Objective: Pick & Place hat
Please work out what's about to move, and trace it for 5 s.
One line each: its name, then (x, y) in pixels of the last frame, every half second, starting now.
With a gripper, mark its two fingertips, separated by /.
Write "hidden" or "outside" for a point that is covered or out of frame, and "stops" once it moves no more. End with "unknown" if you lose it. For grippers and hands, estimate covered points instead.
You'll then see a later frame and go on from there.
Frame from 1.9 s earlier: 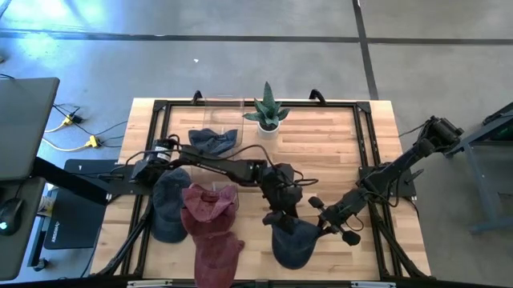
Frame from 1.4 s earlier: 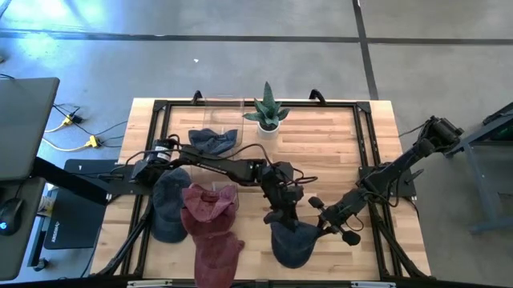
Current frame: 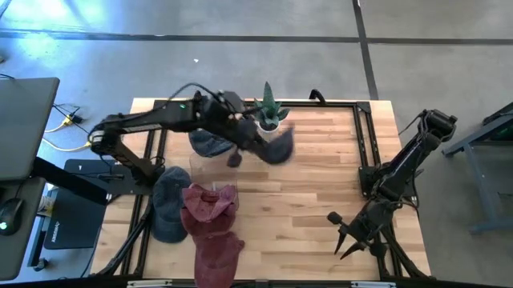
navy baseball cap: (273, 146) (244, 114) (228, 95) (220, 96) (204, 73) (213, 97) (219, 110) (213, 131) (213, 137) stops
robot's left gripper: (269, 148)/(269, 148) (243, 98)/(243, 98) (223, 72)/(223, 73) (209, 73)/(209, 74) (206, 65)/(206, 65) (213, 76)/(213, 76) (221, 101)/(221, 101) (210, 126)/(210, 126) (203, 147)/(203, 148) (210, 147)/(211, 155) (208, 126)/(210, 132)
robot's right gripper: (342, 259)/(337, 255) (330, 249)/(326, 244) (321, 239)/(318, 234) stops

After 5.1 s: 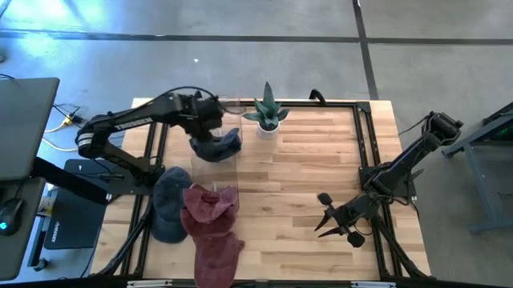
maroon baseball cap: (217, 259) (217, 259) (217, 259) (217, 259) (217, 259) (217, 259) (217, 259) (231, 252) (257, 233) (293, 194) (306, 197)
robot's left gripper: (208, 136)/(209, 139) (216, 147)/(217, 147) (202, 138)/(202, 138) (212, 195)/(212, 195) (201, 275)/(201, 275) (190, 286)/(190, 286) (206, 278)/(206, 278) (244, 273)/(244, 274) (262, 267)/(262, 267) (276, 227)/(276, 227) (278, 243)/(278, 243)
robot's right gripper: (319, 237)/(316, 232) (319, 237)/(316, 232) (318, 236)/(315, 231) (318, 235)/(315, 230) (302, 237)/(299, 231) (264, 260)/(262, 249) (244, 250)/(243, 239) (245, 252)/(245, 251) (287, 225)/(287, 225) (305, 172)/(305, 171) (313, 215)/(313, 215)

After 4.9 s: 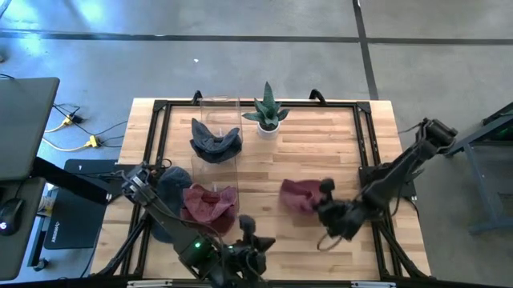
maroon baseball cap: (304, 197) (314, 199) (323, 201) (323, 202) (311, 206) (296, 199) (281, 191) (283, 190) (286, 189) stops
robot's left gripper: (276, 238)/(276, 238) (282, 243)/(282, 243) (276, 237)/(276, 237) (267, 233)/(267, 233) (265, 232)/(265, 232) (262, 233)/(262, 233) (264, 235)/(264, 235) (276, 220)/(276, 220) (282, 203)/(282, 203) (299, 209)/(299, 209) (288, 206)/(288, 206)
robot's right gripper: (310, 205)/(310, 205) (328, 225)/(326, 215) (315, 209)/(316, 200) (311, 206)/(311, 205) (298, 206)/(298, 202) (318, 199)/(318, 199) (291, 177)/(291, 176) (312, 212)/(312, 212) (314, 203)/(314, 203) (310, 203)/(310, 203) (309, 219)/(309, 213)

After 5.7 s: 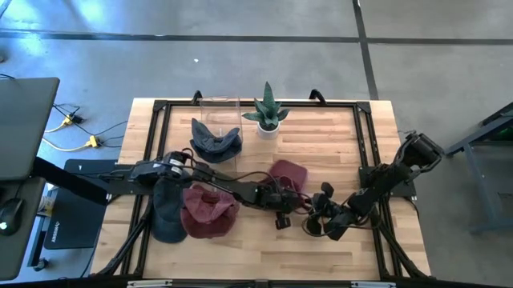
maroon baseball cap: (287, 186) (290, 188) (293, 190) (296, 193) (294, 194) (292, 195) (292, 197) (296, 201) (297, 205) (298, 209) (299, 213)
robot's left gripper: (290, 204)/(290, 204) (296, 199)/(296, 199) (294, 198)/(294, 198) (296, 201)/(296, 201) (295, 206)/(295, 206) (286, 232)/(285, 235) (279, 207)/(275, 217) (282, 216)/(281, 217) (290, 222)/(290, 223) (292, 223)/(291, 223) (290, 234)/(289, 236)
robot's right gripper: (299, 204)/(301, 201) (306, 206)/(306, 205) (307, 209)/(307, 209) (315, 209)/(315, 209) (319, 219)/(320, 209) (325, 233)/(324, 222) (326, 246)/(322, 234) (315, 251)/(311, 241) (309, 234)/(308, 226) (307, 233)/(307, 223) (310, 228)/(309, 228)

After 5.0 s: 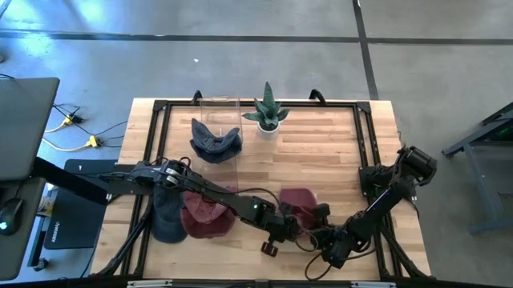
maroon baseball cap: (299, 213) (299, 217) (299, 220) (299, 224) (298, 225) (297, 226) (298, 227) (295, 222) (291, 214) (286, 206) (284, 203)
robot's left gripper: (290, 234)/(289, 236) (297, 230)/(294, 238) (303, 239)/(302, 241) (289, 229)/(289, 229) (297, 240)/(294, 249) (295, 251)/(287, 257) (295, 240)/(287, 247) (291, 243)/(290, 244) (285, 226)/(285, 226) (284, 222)/(284, 222) (285, 220)/(285, 220)
robot's right gripper: (310, 228)/(309, 228) (312, 229)/(312, 228) (312, 229)/(312, 229) (313, 231)/(313, 231) (315, 231)/(315, 231) (315, 231)/(315, 231) (314, 232)/(314, 231) (320, 239)/(319, 238) (331, 252)/(324, 242) (314, 234)/(311, 226) (307, 218)/(305, 210)

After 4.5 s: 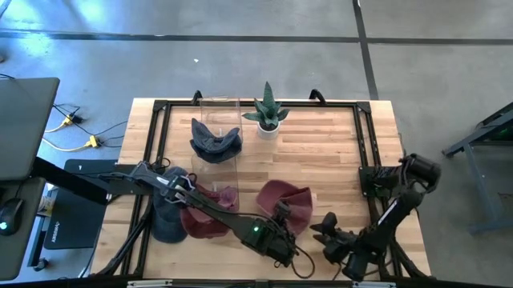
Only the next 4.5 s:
maroon baseball cap: (286, 206) (284, 203) (286, 205) (298, 219) (318, 245) (328, 263) (317, 249) (309, 240) stops
robot's left gripper: (284, 222)/(284, 222) (285, 220)/(285, 220) (285, 219)/(285, 219) (291, 224)/(288, 229) (287, 211)/(282, 220) (303, 235)/(297, 244) (289, 240)/(284, 249) (276, 238)/(272, 247) stops
robot's right gripper: (314, 234)/(311, 226) (307, 218)/(305, 210) (307, 217)/(306, 216) (320, 240)/(319, 239) (332, 257)/(330, 256) (341, 264)/(338, 263) (326, 249)/(323, 248) (312, 219)/(309, 214) (328, 214)/(323, 203) (324, 221)/(320, 213)

